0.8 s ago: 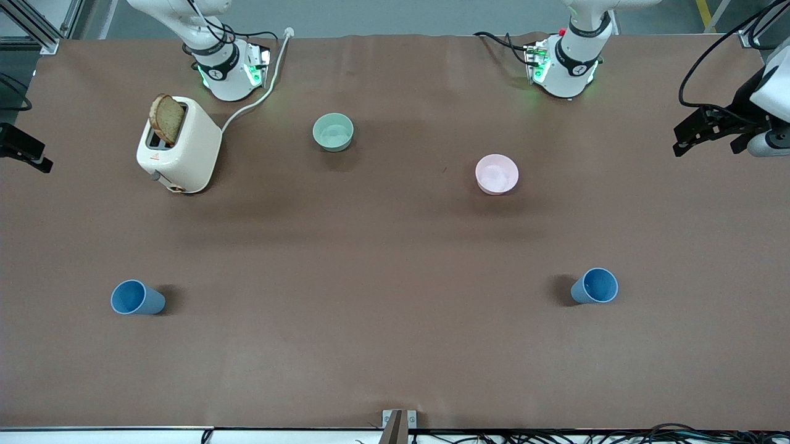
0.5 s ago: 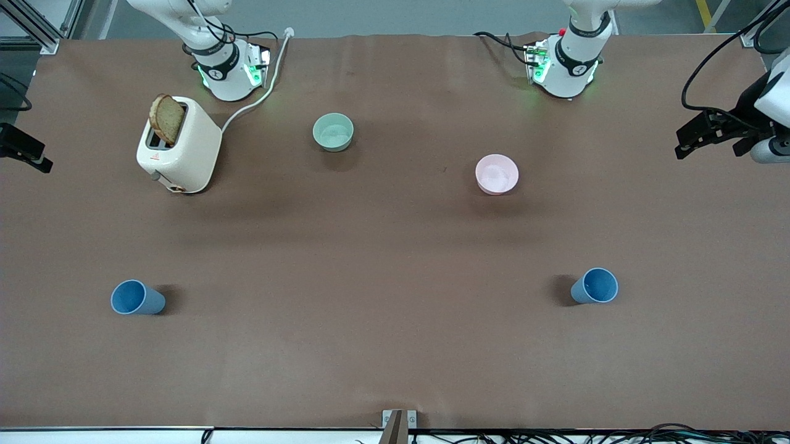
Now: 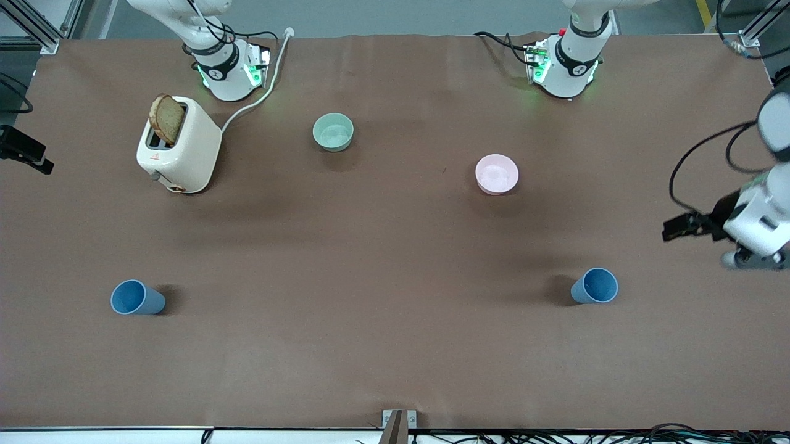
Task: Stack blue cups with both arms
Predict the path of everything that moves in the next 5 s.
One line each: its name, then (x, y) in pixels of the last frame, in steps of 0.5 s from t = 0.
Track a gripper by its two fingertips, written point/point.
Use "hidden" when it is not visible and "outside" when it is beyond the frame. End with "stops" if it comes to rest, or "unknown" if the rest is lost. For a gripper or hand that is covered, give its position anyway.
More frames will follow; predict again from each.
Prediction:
blue cup: (595, 287) (595, 287) (594, 285) (593, 282) (567, 273) (460, 231) (395, 211) stops
blue cup: (137, 298) (137, 298) (137, 298) (137, 298) (137, 298) (137, 298) (137, 298) (141, 284) (157, 250) (263, 217) (360, 191)
robot's left gripper: (667, 237)/(712, 236) (625, 275)/(662, 275) (604, 275)/(636, 276) (601, 278)/(613, 279) (599, 286)/(600, 286) (475, 231)/(476, 231) (404, 206)/(406, 206) (391, 213)/(409, 210) (462, 241)/(503, 229) (605, 191)/(659, 187) (659, 147)/(714, 148)
robot's right gripper: outside/(50, 170) (10, 203)/(58, 206) (50, 255)/(91, 257) (90, 271)/(124, 273) (98, 283)/(131, 283) (100, 297)/(132, 294) (115, 298)/(132, 296) (127, 288)/(128, 287) (114, 254)/(115, 254) (246, 215)/(248, 216) (341, 190)/(342, 190)

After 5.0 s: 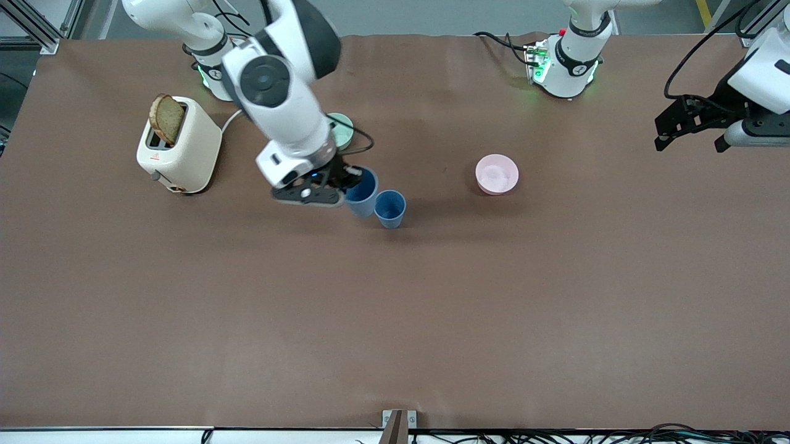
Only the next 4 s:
blue cup: (360, 191) (384, 183) (389, 189) (391, 197) (390, 203) stops
robot's left gripper: (659, 147)/(714, 148) (664, 146)/(719, 146) (660, 151)/(714, 151) (661, 158)/(715, 159) (659, 158)/(714, 158) (659, 158)/(713, 158) (656, 158)/(711, 158) (651, 160)/(705, 161) (651, 163)/(705, 165)
robot's right gripper: (341, 190)/(342, 190) (367, 181)/(368, 181) (377, 187)/(378, 187) (374, 192)/(376, 192) (364, 195)/(379, 196) (292, 208)/(330, 209) (124, 207)/(163, 212) (22, 161)/(71, 164) outside/(7, 130)

